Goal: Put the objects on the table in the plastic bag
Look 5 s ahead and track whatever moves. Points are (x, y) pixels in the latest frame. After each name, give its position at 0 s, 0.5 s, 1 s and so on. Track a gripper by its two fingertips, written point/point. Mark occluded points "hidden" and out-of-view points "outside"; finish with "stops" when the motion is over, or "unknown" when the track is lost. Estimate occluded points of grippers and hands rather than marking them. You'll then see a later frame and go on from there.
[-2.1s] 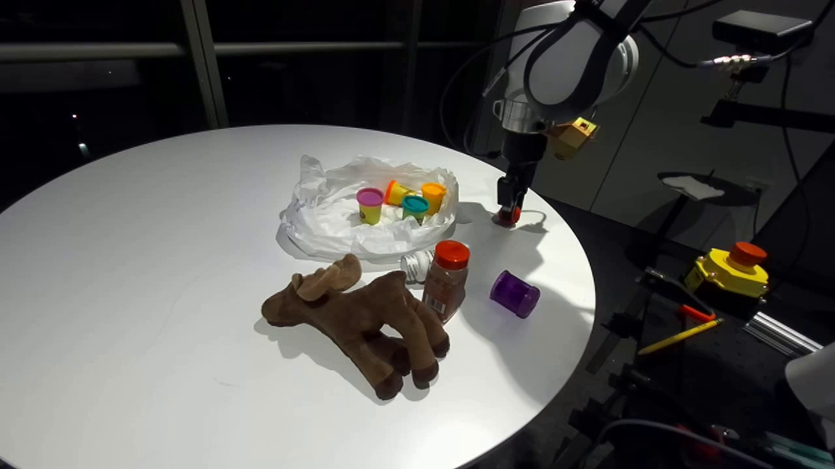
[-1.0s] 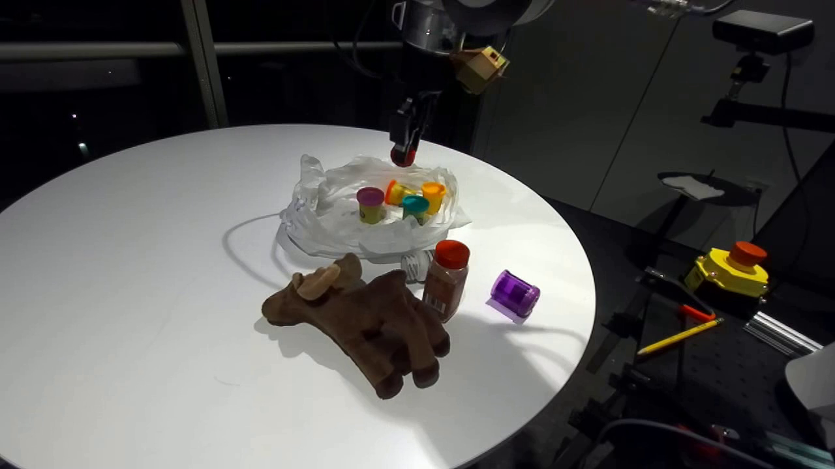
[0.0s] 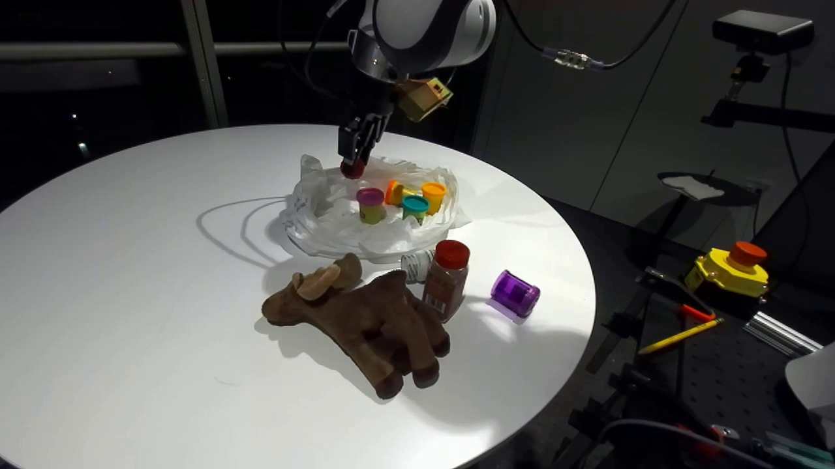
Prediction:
red toy strawberry: (352, 168) (344, 196) (337, 199) stops
purple plastic jar: (515, 294) (515, 294) (515, 294) (515, 294) (515, 294) (515, 294) (515, 294) (515, 294) (517, 284) (463, 213) (403, 154)
gripper: (359, 164)/(349, 173) (368, 165)/(351, 179) (395, 131)/(370, 141) (472, 125)/(444, 128) (534, 214)/(512, 231) (535, 262)/(519, 296) (537, 270)/(525, 309) (517, 275)/(504, 308) (510, 278)/(502, 295) (458, 201)/(445, 215) (400, 147)/(385, 154)

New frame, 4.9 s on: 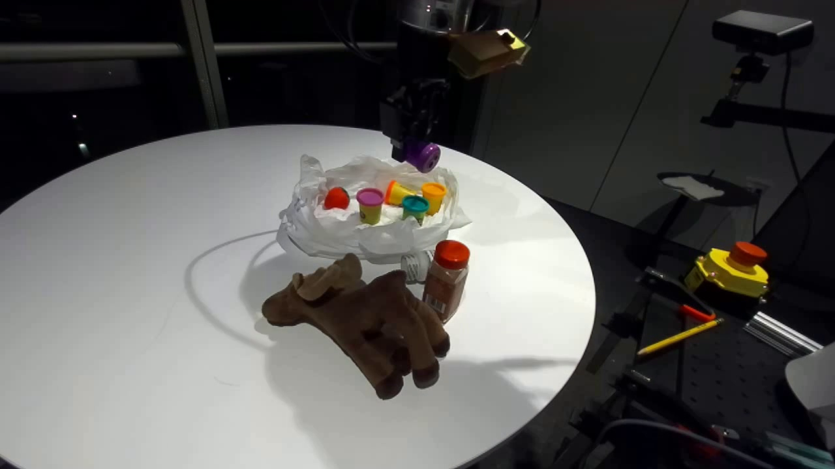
purple plastic jar: (417, 154) (364, 158) (343, 190) (333, 223) stops
gripper: (415, 149)/(400, 158) (361, 156)/(343, 160) (345, 199)/(327, 201) (336, 190)/(300, 193) (363, 149)/(324, 154) (415, 167)/(378, 181) (458, 204)/(423, 229) (470, 222)/(435, 247) (483, 232)/(450, 255) (483, 243)/(453, 264) (470, 257)/(450, 274)

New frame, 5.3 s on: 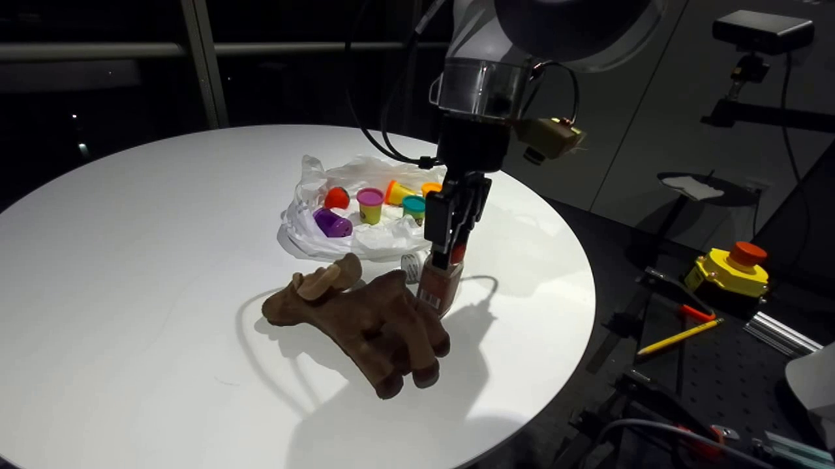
spice bottle with red cap: (441, 278) (423, 259) (417, 253) (417, 253) (417, 253) (417, 253) (417, 253) (417, 253) (417, 253) (405, 218) (385, 160)
gripper: (455, 255)/(442, 267) (444, 231)/(432, 243) (396, 112)/(379, 119) (416, 130)/(395, 137) (421, 132)/(396, 141) (419, 131)/(393, 148) (405, 163)/(384, 187) (428, 192)/(418, 221) (430, 207)/(422, 237) (429, 226)/(425, 243) (419, 201)/(414, 215)

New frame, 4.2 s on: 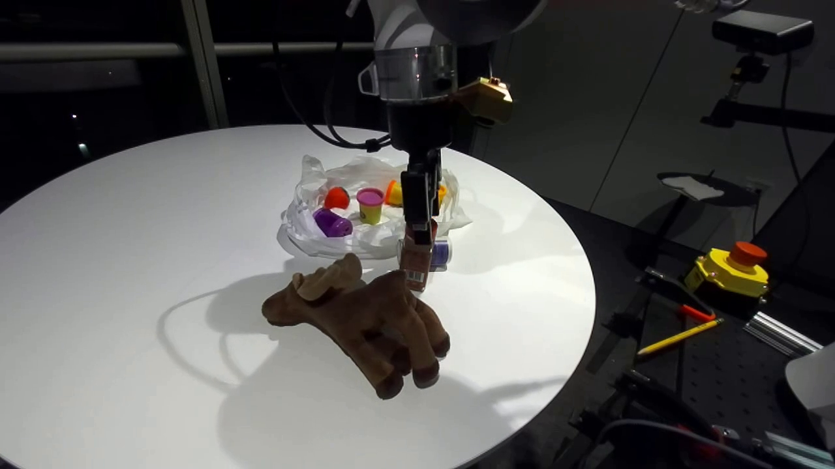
spice bottle with red cap: (417, 253) (397, 195) (377, 137) (377, 114) (379, 130) (376, 152) (374, 169) (372, 175) (368, 176) (367, 177) hidden
gripper: (431, 214)/(424, 242) (426, 227)/(423, 241) (401, 146)/(393, 158) (388, 79)/(376, 90) (395, 116)/(383, 125) (387, 133)/(374, 141) (388, 153)/(375, 161) (384, 159)/(371, 166) (384, 148)/(361, 157) (374, 115)/(342, 126) (384, 155)/(359, 179)

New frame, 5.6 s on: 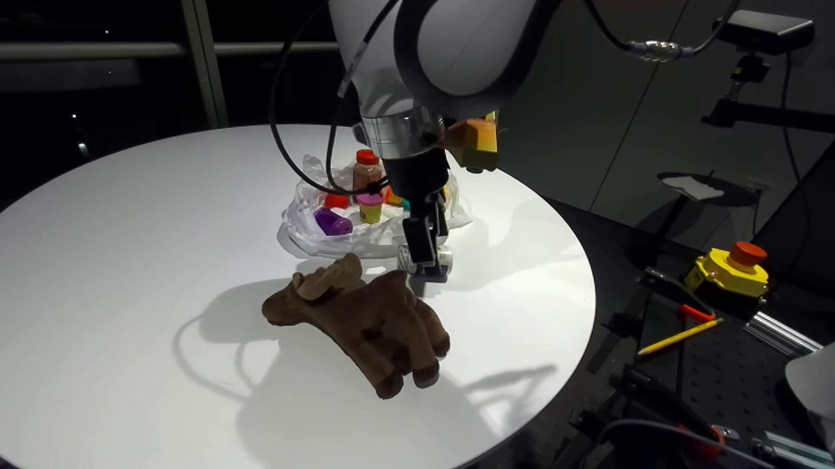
white pill bottle: (425, 261) (425, 261) (426, 243) (426, 224) (423, 202) (399, 174) (378, 202) (363, 201) (352, 207) stops
gripper: (440, 235)/(434, 272) (443, 241)/(441, 279) (434, 237)/(433, 269) (432, 243)/(431, 262) (436, 198)/(432, 215) (413, 173)/(405, 188) (389, 201)/(379, 214) (367, 193)/(356, 206) (369, 193)/(349, 212) (362, 163)/(333, 185) (362, 171)/(324, 200)

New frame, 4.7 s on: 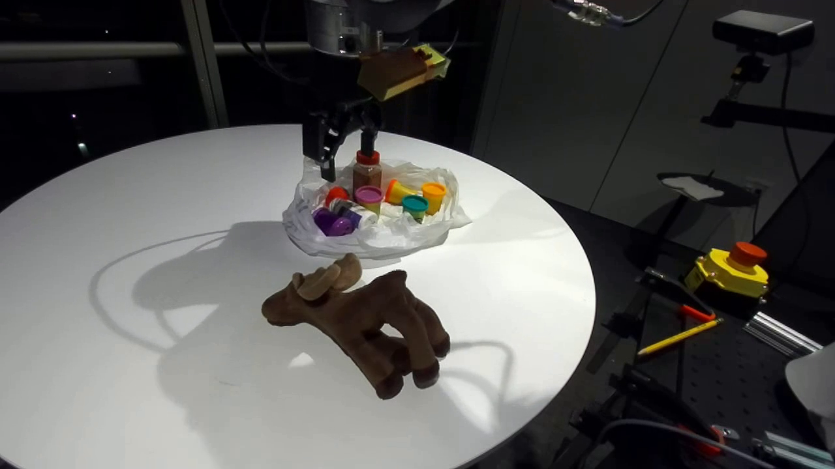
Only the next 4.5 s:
brown plush moose: (363, 319) (363, 319) (363, 319) (363, 319) (363, 319) (355, 283) (375, 203) (375, 166) (350, 168) (361, 186)
gripper: (365, 155)/(330, 178) (359, 205)/(319, 241) (387, 253)/(361, 297) (399, 278)/(387, 321) (377, 291)/(371, 327) (370, 280)/(368, 287) (384, 184)/(382, 188) (391, 167)/(390, 171) (366, 171)/(365, 174) (378, 187)/(379, 190)

